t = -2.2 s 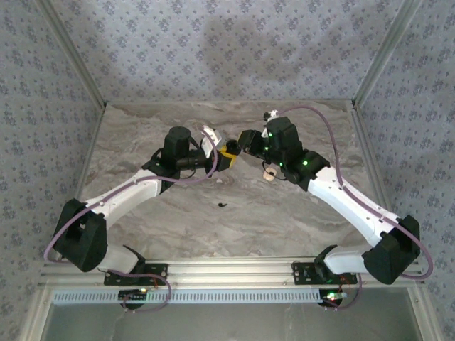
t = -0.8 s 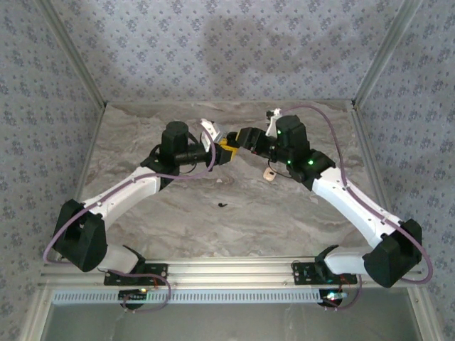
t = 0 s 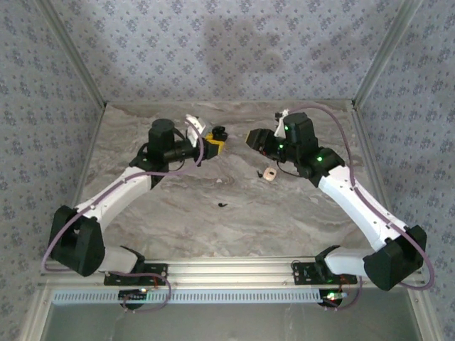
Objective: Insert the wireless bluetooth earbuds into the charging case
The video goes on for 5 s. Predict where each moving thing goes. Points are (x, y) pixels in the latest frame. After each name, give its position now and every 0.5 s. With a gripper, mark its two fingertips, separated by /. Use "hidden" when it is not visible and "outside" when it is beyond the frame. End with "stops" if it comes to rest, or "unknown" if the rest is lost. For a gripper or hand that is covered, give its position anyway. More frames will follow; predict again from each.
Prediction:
black charging case: (220, 134) (203, 146) (199, 148) (199, 149) (200, 150) (200, 152) (223, 179) (231, 174) (234, 170) (234, 166) (234, 163)
black earbud: (259, 174) (257, 177) (257, 177) (257, 177) (257, 177) (258, 178) (255, 166) hidden hidden (239, 162) (237, 161)
robot's left gripper: (221, 141)/(223, 144) (204, 152)/(207, 155) (200, 154)/(203, 157) (200, 155)/(203, 157) (200, 156)/(203, 158) (202, 158)/(204, 160) (222, 184)/(224, 187) (231, 183)/(232, 187) (236, 173)/(237, 177) (236, 168)/(237, 173) (236, 167)/(238, 171)
robot's right gripper: (247, 138)/(255, 143) (250, 170)/(260, 173) (257, 173)/(265, 175) (255, 175)/(262, 176) (255, 175)/(261, 176) (257, 175)/(261, 175) (255, 162)/(258, 163) (255, 153)/(258, 153) (248, 158)/(251, 157) (242, 158)/(245, 157) (238, 157)/(241, 156)

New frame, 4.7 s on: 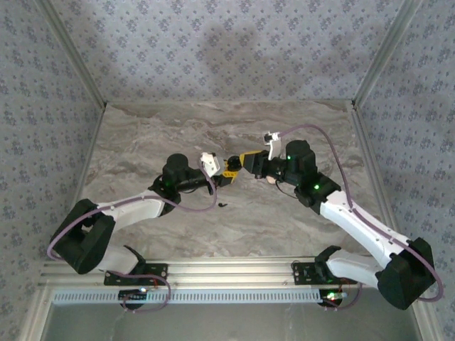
black charging case: (234, 164) (234, 163) (234, 162) (234, 162) (235, 162) (235, 162) (234, 163) (234, 164) (234, 164) (235, 163) (206, 153)
black earbud: (239, 162) (235, 161) (234, 162) (235, 163) (237, 163) (237, 163) (236, 164) (236, 165) (236, 165) (237, 164) (208, 153)
robot's left gripper: (236, 168)/(237, 172) (236, 166)/(238, 171) (236, 166)/(238, 170) (236, 166)/(238, 170) (236, 165)/(238, 169) (236, 166)/(238, 170) (236, 166)/(238, 171) (236, 169)/(237, 173) (236, 169)/(237, 173) (236, 167)/(237, 172) (207, 155)/(209, 159)
robot's right gripper: (241, 157)/(244, 156) (238, 157)/(241, 156) (236, 161)/(239, 160) (238, 161)/(241, 160) (244, 157)/(246, 156) (241, 159)/(244, 158) (241, 160)/(243, 159) (239, 162)/(242, 161) (238, 164)/(242, 163) (243, 162)/(250, 160) (240, 182)/(249, 178)

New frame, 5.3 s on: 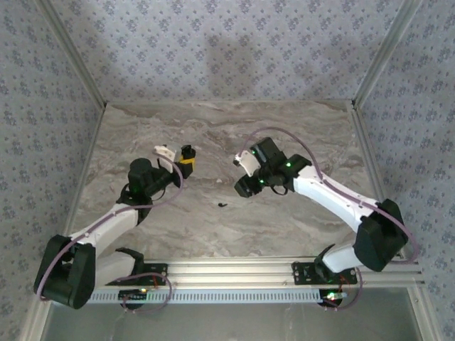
black charging case: (188, 152) (173, 151) (171, 151) (171, 151) (171, 151) (171, 151) (171, 151) stops
black earbud: (190, 152) (176, 151) stops
robot's left gripper: (190, 157)/(194, 160) (177, 156)/(180, 157) stops
robot's right gripper: (238, 189)/(246, 181) (222, 195)/(224, 183) (221, 198)/(220, 187) (223, 200)/(221, 190) (225, 200)/(224, 192) (238, 201)/(237, 194) (236, 196)/(236, 188) (234, 195)/(234, 187) (229, 199)/(227, 191) (224, 207)/(221, 200) (224, 210)/(221, 204)

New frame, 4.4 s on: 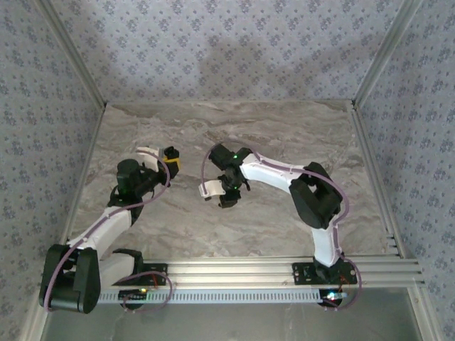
black charging case: (171, 153) (172, 154) (172, 154) (173, 155) (196, 164) (214, 166) (220, 160) (222, 157) (224, 154) (220, 154) (212, 157)
black earbud: (173, 153) (174, 153) (174, 154) (175, 154) (198, 164) (216, 167) (222, 162) hidden hidden hidden hidden
black earbud: (223, 205) (222, 205) (221, 205) (220, 205) (228, 184) (234, 165) (235, 154) (230, 153) (226, 152) hidden hidden
robot's left gripper: (175, 159)/(178, 160) (174, 158)/(178, 160) (174, 159)/(178, 160) (176, 160)/(179, 161) (197, 166)/(199, 169) (215, 172)/(217, 175) (225, 164)/(227, 167) (229, 159)/(231, 163) (228, 158)/(230, 161) (228, 158)/(230, 161) (216, 159)/(218, 162)
robot's right gripper: (223, 205)/(221, 198) (224, 210)/(222, 204) (223, 209)/(221, 204) (221, 206)/(220, 202) (225, 189)/(226, 185) (237, 167)/(239, 163) (236, 153)/(238, 151) (229, 152)/(231, 149) (226, 151)/(228, 149) (226, 152)/(228, 149) (241, 161)/(244, 160)

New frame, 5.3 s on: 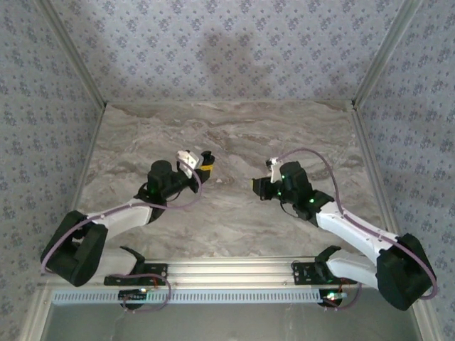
black charging case: (208, 158) (204, 157) (201, 157) (200, 156) (200, 156) (200, 156) (200, 157) (205, 159) (219, 163) (231, 156) (233, 154)
black earbud: (210, 158) (206, 157) (203, 157) (203, 156) (203, 156) (202, 156) (202, 157) (207, 159) (221, 163) (232, 156) (235, 154)
robot's left gripper: (208, 163)/(211, 166) (203, 162)/(206, 164) (202, 161)/(205, 164) (201, 161)/(204, 164) (201, 161)/(204, 164) (201, 161)/(204, 164) (201, 161)/(204, 163) (205, 164)/(207, 167) (220, 170)/(222, 173) (235, 159)/(237, 163) (235, 159)/(238, 162)
robot's right gripper: (252, 182)/(255, 182) (259, 203)/(262, 203) (258, 210)/(264, 211) (258, 203)/(266, 204) (257, 210)/(266, 209) (255, 212)/(264, 211) (257, 211)/(264, 211) (257, 207)/(261, 206) (251, 172)/(256, 172) (243, 156)/(248, 155) (235, 149)/(239, 148)

